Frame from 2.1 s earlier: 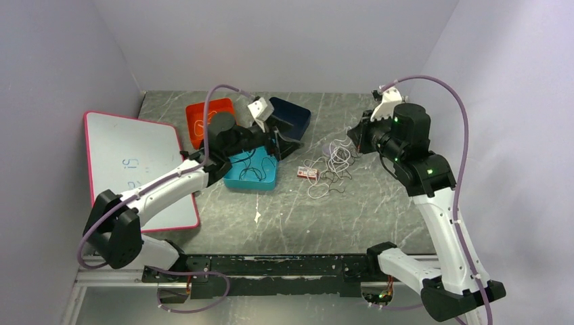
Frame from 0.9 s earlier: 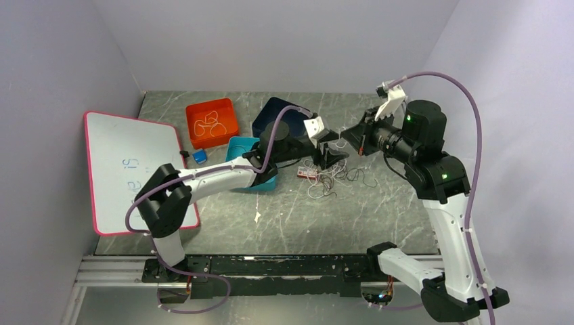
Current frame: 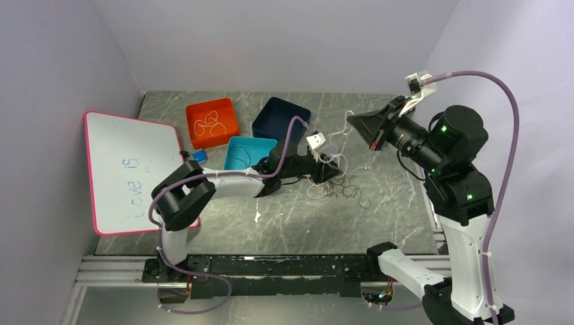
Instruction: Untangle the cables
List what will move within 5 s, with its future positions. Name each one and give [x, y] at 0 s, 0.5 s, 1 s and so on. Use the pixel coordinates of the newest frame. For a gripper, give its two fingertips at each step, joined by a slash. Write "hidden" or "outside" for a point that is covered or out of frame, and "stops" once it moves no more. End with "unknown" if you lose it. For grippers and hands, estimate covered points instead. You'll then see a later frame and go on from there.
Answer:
long white cable: [337, 145] [345, 133] [360, 124] [381, 115] [389, 120] [367, 117] [352, 121] [345, 124] [342, 128] stops
robot's left gripper: [340, 168]/[342, 173] [336, 179]/[339, 183] [330, 184]/[334, 190] [323, 187]/[329, 195] [317, 183]/[324, 192] [294, 155]/[308, 171] [294, 128]/[310, 150] [319, 108]/[334, 134] [338, 107]/[350, 134] [347, 115]/[357, 136] [353, 126]/[353, 127]
robot's right gripper: [350, 116]/[350, 116] [362, 105]/[362, 105] [387, 90]/[387, 90] [416, 78]/[416, 78] [428, 68]/[428, 68] [403, 70]/[403, 70] [376, 79]/[376, 79] [369, 83]/[369, 83] [365, 86]/[365, 86] stops

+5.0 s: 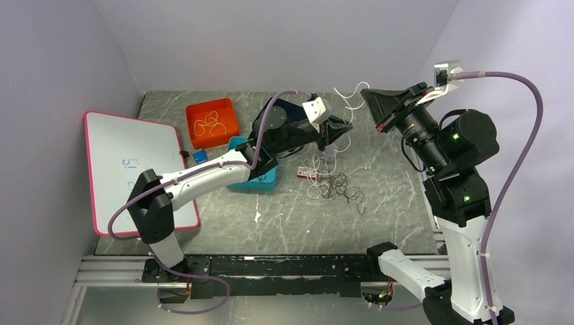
long white cable: [341, 129] [335, 126] [273, 97] [225, 85] [203, 91] [206, 104] [210, 116] [213, 129] stops
robot's left gripper: [353, 125]/[354, 127] [338, 116]/[338, 117] [281, 64]/[281, 65] [216, 49]/[216, 49] [190, 52]/[190, 52] [198, 75]/[198, 75] [208, 105]/[208, 105] [209, 120]/[215, 121] [199, 107]/[212, 109] [205, 134]/[222, 133] [206, 145]/[223, 143]
robot's right gripper: [365, 88]/[365, 88] [361, 94]/[365, 93] [353, 110]/[363, 107] [338, 130]/[347, 128] [330, 144]/[339, 142] [328, 147]/[336, 145] [327, 149]/[335, 147] stops

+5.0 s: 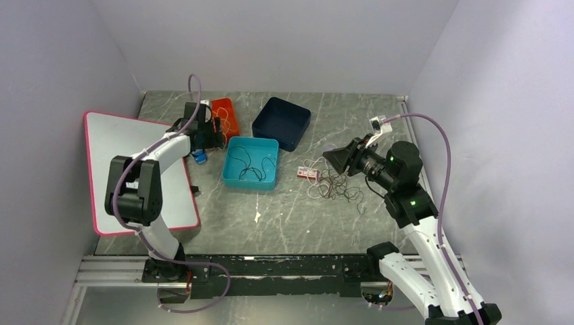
long white cable: [216, 128] [216, 128] [215, 124] [212, 119] stops
robot's left gripper: [206, 145]/[223, 143] [211, 142]/[218, 142] [212, 133]/[212, 133] [204, 106]/[204, 106] [204, 122]/[211, 122] [191, 103]/[210, 104] [198, 92]/[217, 94] [201, 94]/[218, 99] [204, 92]/[218, 97] [210, 93]/[222, 98] [218, 93]/[221, 94]

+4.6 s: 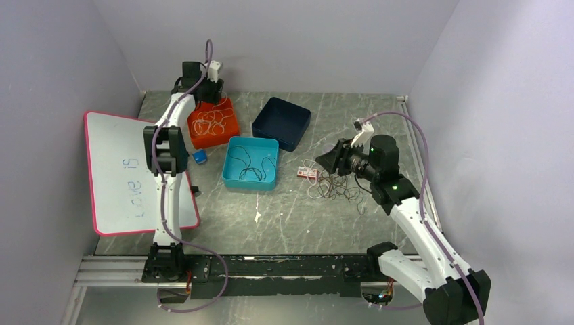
robot's left gripper: [211, 94]/[222, 99] [220, 93]/[220, 93] [220, 96]/[221, 96] [221, 97]/[221, 97] [219, 113]/[219, 113] [214, 114]/[220, 115] [205, 97]/[212, 98] [209, 129]/[218, 130] [202, 144]/[211, 145] [201, 149]/[210, 150] [200, 150]/[209, 151]

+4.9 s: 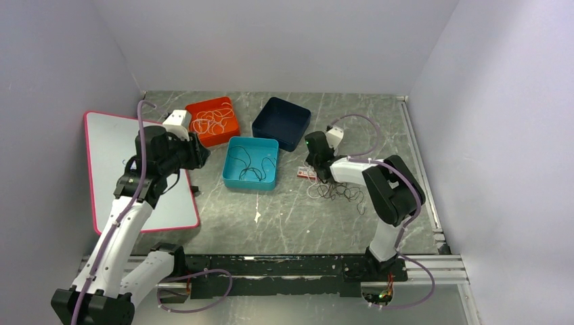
shorter white cable: [317, 180] [313, 174] [310, 168] [311, 162] [313, 155] [317, 150] [321, 145] [319, 153] [293, 144] [236, 110] [217, 102]
robot's left gripper: [200, 150]/[209, 151] [201, 148]/[213, 150] [237, 145]/[249, 151] [279, 147]/[290, 160] [304, 148]/[314, 166] [315, 154]/[326, 171] [331, 164]/[334, 168] [323, 157]/[323, 158] [292, 113]/[293, 114] [249, 73]/[249, 73] [215, 61]/[215, 61]
robot's right gripper: [313, 155]/[315, 156] [314, 144]/[314, 144] [309, 139]/[309, 139] [311, 133]/[311, 133] [312, 132]/[312, 132] [314, 129]/[314, 129] [322, 114]/[322, 114] [333, 121]/[333, 121] [326, 142]/[331, 142] [314, 149]/[322, 149] [309, 154]/[318, 152]

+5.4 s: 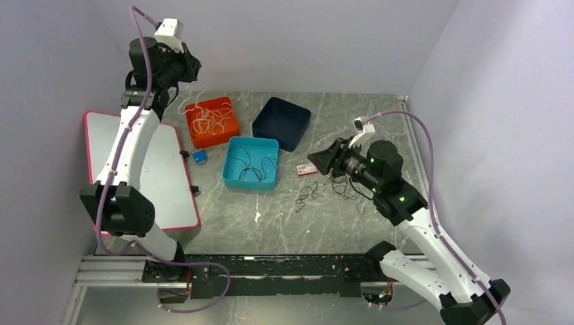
shorter white cable: [201, 101] [209, 104] [209, 106] [209, 109] [211, 114] [213, 118] [212, 119] [211, 117] [213, 115] stops
robot's left gripper: [201, 63]/[201, 63] [197, 65]/[197, 65] [201, 72]/[202, 72] [204, 75]/[204, 75] [212, 93]/[213, 93] [219, 114]/[220, 114] [211, 114]/[221, 113] [202, 96]/[216, 97] [200, 98]/[215, 99] [220, 147]/[235, 149] [212, 153]/[228, 154]
robot's right gripper: [309, 155]/[317, 154] [308, 158]/[317, 157] [309, 158]/[317, 157] [308, 159]/[317, 158] [309, 161]/[318, 159] [309, 163]/[318, 161] [309, 164]/[318, 162] [309, 165]/[318, 164] [319, 164]/[329, 164] [310, 177]/[321, 177] [298, 185]/[313, 186]

